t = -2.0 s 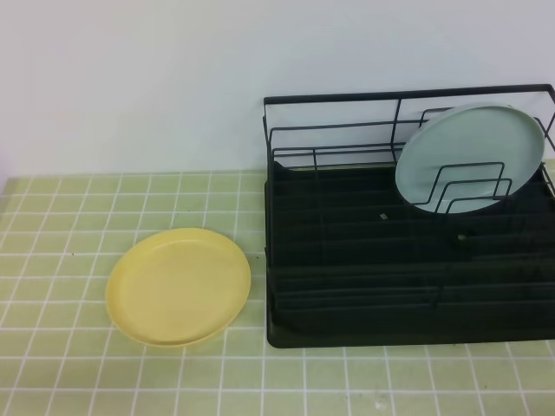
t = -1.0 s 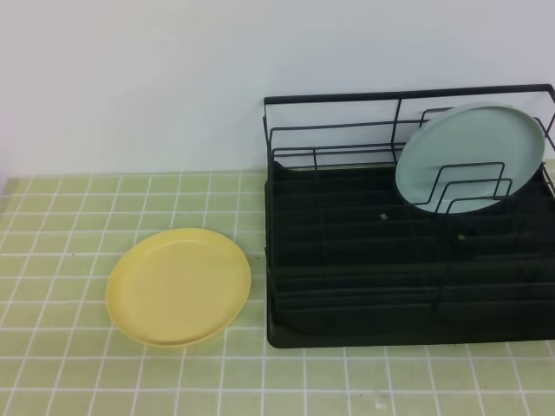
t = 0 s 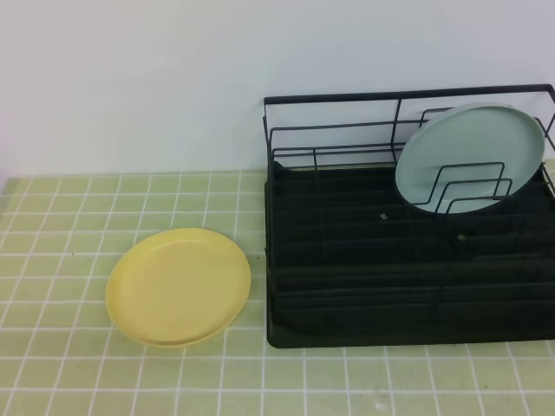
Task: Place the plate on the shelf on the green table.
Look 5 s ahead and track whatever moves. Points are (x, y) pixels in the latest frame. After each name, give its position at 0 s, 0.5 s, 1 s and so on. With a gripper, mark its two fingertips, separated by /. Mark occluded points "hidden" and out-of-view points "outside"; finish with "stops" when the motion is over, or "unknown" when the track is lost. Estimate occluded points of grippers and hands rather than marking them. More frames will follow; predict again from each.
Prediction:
yellow plate: (179, 286) (179, 286) (179, 286) (179, 286) (179, 286) (179, 286) (179, 286) (179, 286) (179, 286) (186, 287) (189, 190)
left gripper: outside outside outside (127, 232)/(89, 236) (122, 257)/(87, 256) (123, 279)/(96, 276) (124, 279)/(97, 278) (130, 283)/(97, 283) (131, 289)/(101, 292) (122, 294)/(113, 294) (111, 177)/(106, 181)

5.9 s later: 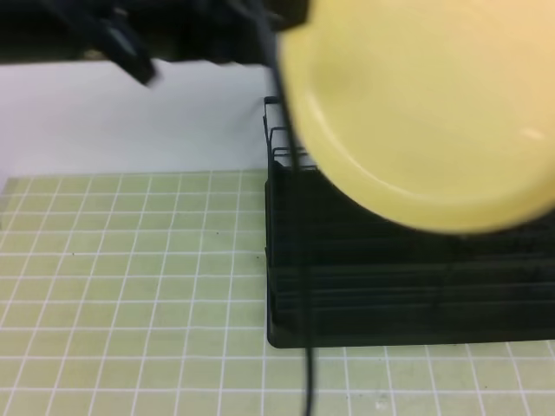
yellow plate: (445, 71) (514, 100) (553, 115) (553, 74) (547, 75) (534, 84) (509, 108) (489, 118) (484, 120) (481, 142) (476, 163)
left gripper: (310, 10)/(304, 24) (409, 19)/(401, 33) (493, 26)/(483, 42) (550, 17)/(541, 32) (336, 44)/(338, 59) (136, 84)/(148, 99) (68, 167)/(82, 178) (22, 231)/(38, 239) (32, 238)/(46, 247) stops
right gripper: outside outside outside outside outside outside outside (499, 85)/(502, 76) (496, 88)/(499, 79) (489, 110)/(493, 102) (485, 131)/(493, 113)

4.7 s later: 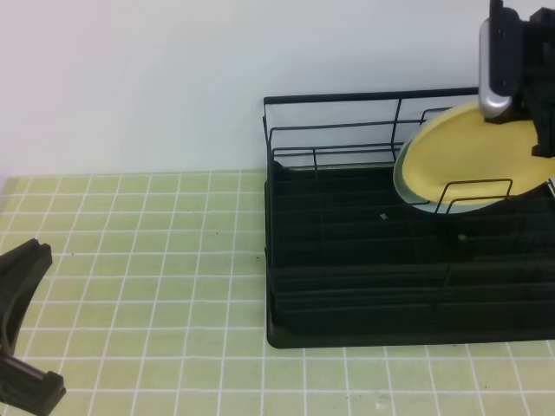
yellow plate: (480, 152) (473, 171) stops
left gripper: (35, 240)/(49, 249) (35, 240)/(49, 249) (35, 240)/(49, 249) (35, 240)/(49, 249) (48, 261)/(61, 271) (19, 293)/(32, 305) (36, 378)/(49, 390) (54, 397)/(66, 408) (56, 397)/(68, 407) outside outside
right gripper: (486, 120)/(490, 111) (484, 139)/(494, 114) (534, 49)/(539, 31) outside outside outside outside outside outside outside outside

